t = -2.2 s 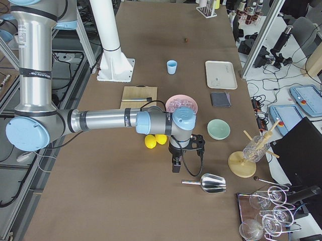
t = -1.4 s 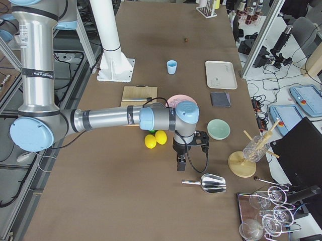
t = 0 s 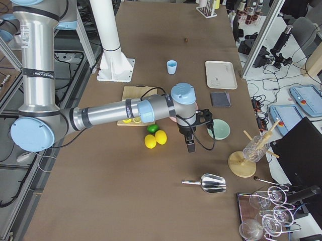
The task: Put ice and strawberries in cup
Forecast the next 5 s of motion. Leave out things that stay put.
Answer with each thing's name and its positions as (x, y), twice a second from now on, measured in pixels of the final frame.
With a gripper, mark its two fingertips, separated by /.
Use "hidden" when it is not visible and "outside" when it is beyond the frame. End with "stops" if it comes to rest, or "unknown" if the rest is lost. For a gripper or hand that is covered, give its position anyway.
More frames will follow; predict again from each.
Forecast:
clear ice cube: hidden hidden (176, 112) (176, 112) (176, 112) (176, 112) (176, 112) (177, 110) (182, 100) (188, 89) (183, 78)
robot's left gripper: outside outside outside/(191, 1) (192, 0)/(191, 3) (191, 0)/(191, 4) (191, 0)/(191, 4) (191, 1)/(191, 4) (191, 1)/(190, 4) (189, 5)/(188, 7) (185, 11)/(184, 13) (185, 12)/(184, 14)
robot's right gripper: (187, 135)/(190, 151) (190, 126)/(193, 141) (186, 106)/(186, 120) (181, 98)/(180, 109) (178, 102)/(178, 113) (177, 105)/(177, 112) (176, 107)/(176, 113) (176, 109)/(176, 112) (182, 101)/(182, 104) (188, 84)/(188, 87) (185, 65)/(185, 68)

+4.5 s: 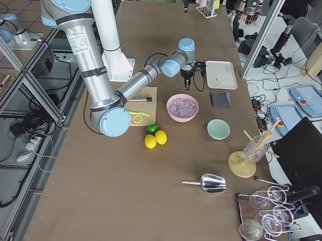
clear ice cube: (188, 89) (183, 78) (178, 68) (175, 60) hidden hidden hidden hidden hidden hidden hidden
robot's right gripper: (188, 84)/(188, 87) (185, 65)/(185, 68) (178, 58)/(178, 60) (175, 58)/(174, 61) (178, 56)/(178, 64) (189, 72)/(191, 81) (190, 89)/(192, 99) (186, 95)/(188, 105) (183, 101)/(185, 109) (183, 104)/(184, 112) (183, 108)/(184, 113)

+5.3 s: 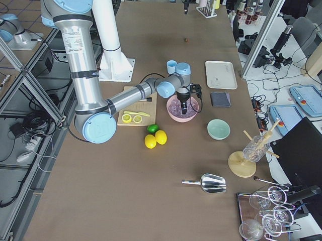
robot's right gripper: (183, 108)/(184, 114) (182, 110)/(183, 115) (182, 110)/(183, 115) (182, 110)/(183, 115) (182, 110)/(182, 112) (182, 108)/(182, 108) (182, 105)/(182, 110) (181, 106)/(182, 114) (181, 107)/(182, 114) (181, 109)/(181, 110) (182, 106)/(182, 106)

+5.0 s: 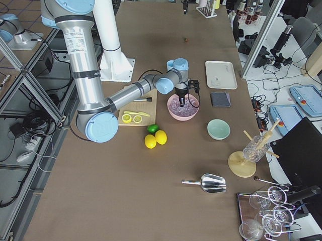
clear ice cube: (183, 112) (183, 112) (183, 112) (183, 112) (183, 112) (183, 112) (182, 111) (182, 110) (183, 100) (184, 84) (180, 64)
robot's right gripper: (182, 106)/(182, 106) (183, 106)/(183, 109) (184, 104)/(186, 112) (185, 105)/(187, 113) (184, 105)/(185, 110) (182, 107)/(183, 111) (181, 106)/(182, 112) (181, 107)/(182, 111) (182, 101)/(182, 104) (184, 81)/(184, 84) (182, 62)/(182, 65)

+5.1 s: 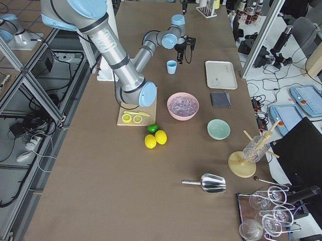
robot's right gripper: (182, 61)/(181, 64) (176, 60)/(175, 63) (176, 55)/(175, 63) (181, 65)/(181, 74) (183, 80)/(185, 89) (182, 88)/(187, 98) (179, 96)/(185, 105) (179, 100)/(183, 108) (179, 103)/(182, 109) (178, 102)/(181, 108) (176, 103)/(179, 110)

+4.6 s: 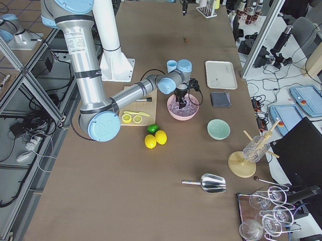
clear ice cube: (181, 110) (181, 110) (181, 109) (180, 107) (180, 95) (180, 79) (178, 69) (173, 64) (171, 60) hidden hidden
robot's right gripper: (177, 102)/(180, 108) (176, 104)/(179, 110) (176, 105)/(178, 111) (176, 105)/(178, 108) (178, 97)/(179, 100) (180, 74)/(180, 77) (176, 59)/(176, 61) (172, 58)/(171, 60) (173, 55)/(172, 61) (182, 56)/(181, 64) (195, 76)/(198, 86)

